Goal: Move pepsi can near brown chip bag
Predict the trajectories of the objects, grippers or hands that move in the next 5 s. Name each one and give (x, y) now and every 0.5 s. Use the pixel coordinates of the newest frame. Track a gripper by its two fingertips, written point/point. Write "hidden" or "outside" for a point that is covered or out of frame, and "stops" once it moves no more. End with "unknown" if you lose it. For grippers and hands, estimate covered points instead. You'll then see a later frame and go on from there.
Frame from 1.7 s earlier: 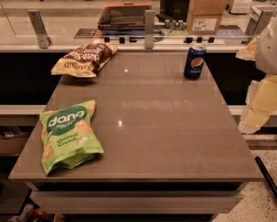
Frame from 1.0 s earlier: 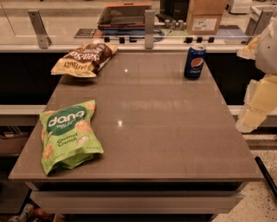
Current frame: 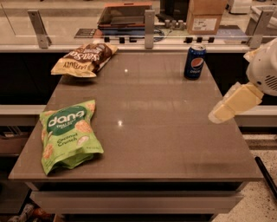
robot gripper: (212, 119)/(245, 56) (204, 108)/(243, 48) (199, 101)/(241, 45) (196, 96)/(239, 44) (193, 91)/(237, 43) (188, 78)/(238, 39) (184, 68)/(232, 38) (178, 63)/(224, 38) (173, 60)/(215, 41) (176, 62)/(218, 43) (180, 65)/(221, 45)

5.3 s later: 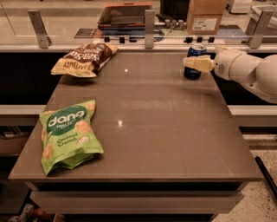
blue Pepsi can: (195, 62) (194, 62) (193, 62) (192, 61) (191, 58) (189, 54) (184, 46) (168, 42) (157, 44) (147, 48) (133, 53)
robot gripper: (184, 62)/(216, 49) (188, 59)/(208, 50) (188, 57)/(204, 51) (187, 56)/(202, 50) (187, 54)/(201, 46) (184, 49)/(198, 40) (178, 40)/(190, 30) (163, 37)/(175, 27) (153, 41)/(163, 30) (146, 42)/(154, 33) (142, 39)/(144, 36)

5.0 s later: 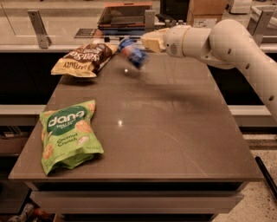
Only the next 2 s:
blue Pepsi can: (133, 53) (143, 55) (154, 58) (156, 60) (156, 61)
robot gripper: (142, 39)/(144, 36) (135, 37)/(138, 34) (133, 36)/(136, 34) (130, 39)/(135, 34) (125, 44)/(136, 33)

